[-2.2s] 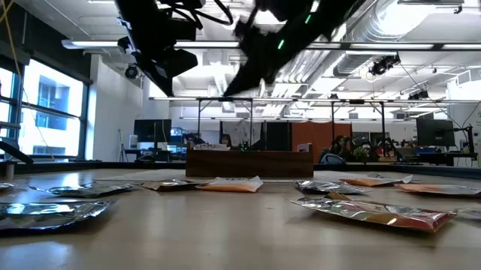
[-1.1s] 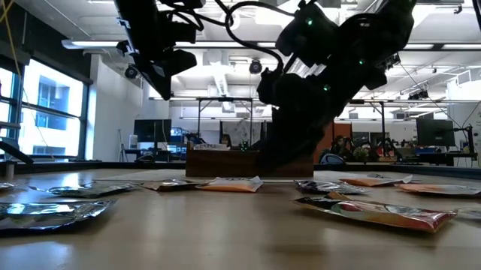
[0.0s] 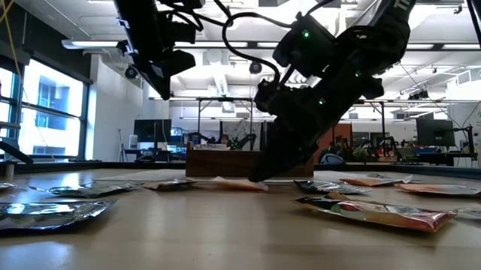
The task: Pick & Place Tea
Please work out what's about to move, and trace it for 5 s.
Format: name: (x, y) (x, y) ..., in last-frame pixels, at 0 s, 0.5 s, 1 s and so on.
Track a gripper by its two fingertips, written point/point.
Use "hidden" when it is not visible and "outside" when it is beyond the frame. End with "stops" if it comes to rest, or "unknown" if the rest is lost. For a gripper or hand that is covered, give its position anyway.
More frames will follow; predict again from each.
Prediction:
white and orange Tazo tea packet: (236, 184) (240, 161) (214, 112) (212, 123) (210, 134) (210, 142) (210, 147) (212, 153) stops
robot's left gripper: (167, 98)/(167, 98) (167, 98)/(167, 98) (168, 98)/(168, 98) (170, 97)/(170, 97) (170, 97)/(170, 97) (171, 97)/(171, 97) (171, 97)/(171, 97) (171, 97)/(171, 98) (179, 98)/(179, 98) stops
robot's right gripper: (255, 187)/(256, 187) (247, 139)/(247, 139) (227, 90)/(227, 90) (221, 105)/(221, 105) (213, 111)/(213, 111) (218, 119)/(218, 119) (218, 121)/(220, 118) (285, 68)/(283, 67) (355, 124)/(359, 126) (378, 172)/(383, 173) (370, 174)/(375, 176)

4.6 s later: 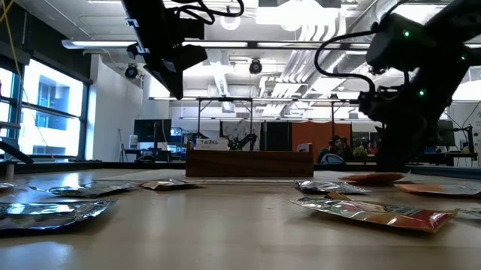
white and orange Tazo tea packet: (374, 178) (368, 180) (364, 182) (366, 180) (360, 172) (312, 139) (239, 125) (208, 132) (204, 141) (202, 150) (201, 151)
robot's left gripper: (181, 98)/(181, 98) (181, 98)/(181, 98) (181, 98)/(181, 98) (181, 98)/(181, 98) (182, 98)/(182, 98) (184, 97)/(184, 97) (189, 85)/(189, 85) (168, 80)/(168, 80) stops
robot's right gripper: (378, 176)/(383, 177) (363, 168)/(368, 170) (371, 176)/(375, 179) (371, 182)/(372, 183) (361, 172)/(361, 172) (314, 124)/(314, 124) (234, 100)/(234, 100) (205, 112)/(205, 112) (206, 120)/(206, 120) (204, 121)/(206, 116) (261, 64)/(262, 59)

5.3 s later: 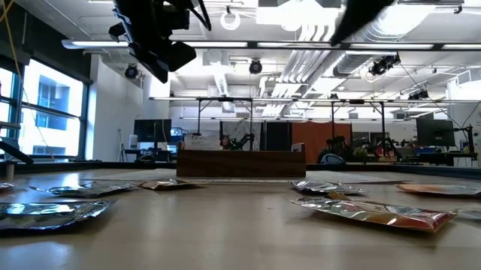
white and orange Tazo tea packet: (440, 190) (440, 190) (438, 190) (412, 187) (367, 177) (294, 151) (242, 140) (240, 142) (240, 145) (239, 140) (228, 125)
robot's left gripper: (166, 82)/(166, 82) (167, 82)/(167, 82) (167, 83)/(167, 83) (167, 83)/(167, 83) (167, 83)/(167, 83) (170, 84)/(170, 84) (181, 85)/(181, 85) stops
robot's right gripper: (334, 45)/(333, 47) (476, 137)/(478, 140) outside (442, 189)/(449, 192) (396, 176)/(396, 176) (306, 125)/(307, 125) (256, 109)/(256, 108) (243, 107)/(246, 108) (236, 135)/(242, 141) (233, 129)/(234, 129) (237, 109)/(237, 109)

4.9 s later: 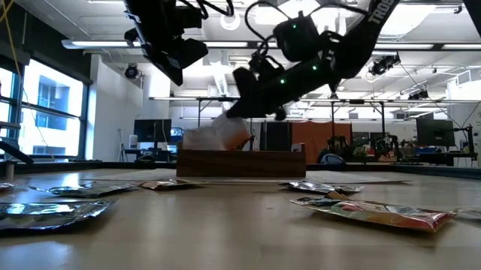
white and orange Tazo tea packet: (232, 131) (213, 100) (195, 128) (199, 138) (201, 142) (201, 141) (200, 137) (197, 127) (203, 125) (201, 140) (200, 144)
robot's left gripper: (181, 83)/(181, 83) (181, 82)/(181, 82) (177, 79)/(177, 79) (165, 78)/(165, 78) stops
robot's right gripper: (228, 113)/(228, 113) (213, 82)/(213, 82) (194, 109)/(194, 109) (197, 120)/(197, 120) (198, 121)/(204, 122) (200, 112)/(205, 113) (206, 120)/(207, 121) (200, 102)/(200, 102) (217, 113)/(217, 113) (207, 123)/(207, 123) (205, 131)/(207, 131)

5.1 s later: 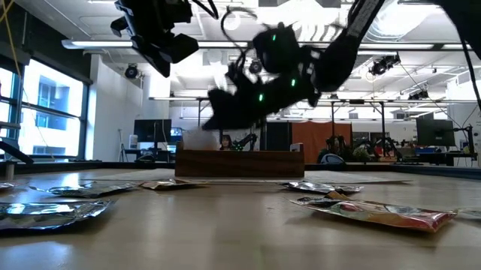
robot's left gripper: (168, 76)/(168, 76) (162, 82)/(162, 82) (125, 34)/(125, 34) (76, 63)/(74, 59) (98, 77)/(97, 71) (163, 30)/(169, 4) outside outside outside outside outside
robot's right gripper: (203, 123)/(207, 124) (227, 79)/(231, 80) (315, 75)/(313, 78) (313, 89)/(309, 95) (309, 86)/(304, 90) (306, 81)/(302, 86) (296, 65)/(293, 71) (296, 65)/(293, 71) (296, 65)/(293, 71) (296, 65)/(293, 71) (292, 58)/(289, 65)

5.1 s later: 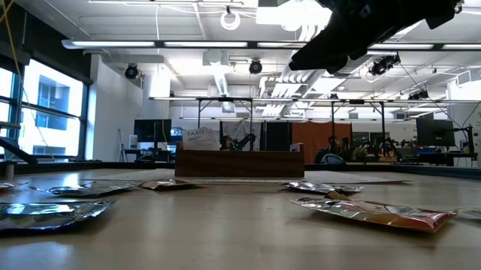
red and yellow tea packet: (374, 213) (374, 213) (374, 213) (374, 213) (374, 213) (368, 211) (359, 207) (349, 204) (302, 166) (255, 127) (246, 112)
robot's left gripper: outside outside (235, 39)/(238, 11) (247, 60)/(253, 38) (239, 76)/(245, 57) (195, 116)/(204, 107) (183, 113)/(191, 105) (176, 113)/(184, 105) (166, 117)/(174, 109) (169, 116)/(178, 111) (169, 116)/(179, 111)
robot's right gripper: (293, 58)/(289, 65) (292, 58)/(289, 65) (291, 55)/(288, 62) (291, 55)/(288, 62) (307, 49)/(298, 59) (344, 110)/(322, 124) (339, 174)/(318, 182) (339, 204)/(331, 205) (273, 122)/(272, 123) (257, 104)/(257, 104) (252, 97)/(252, 97)

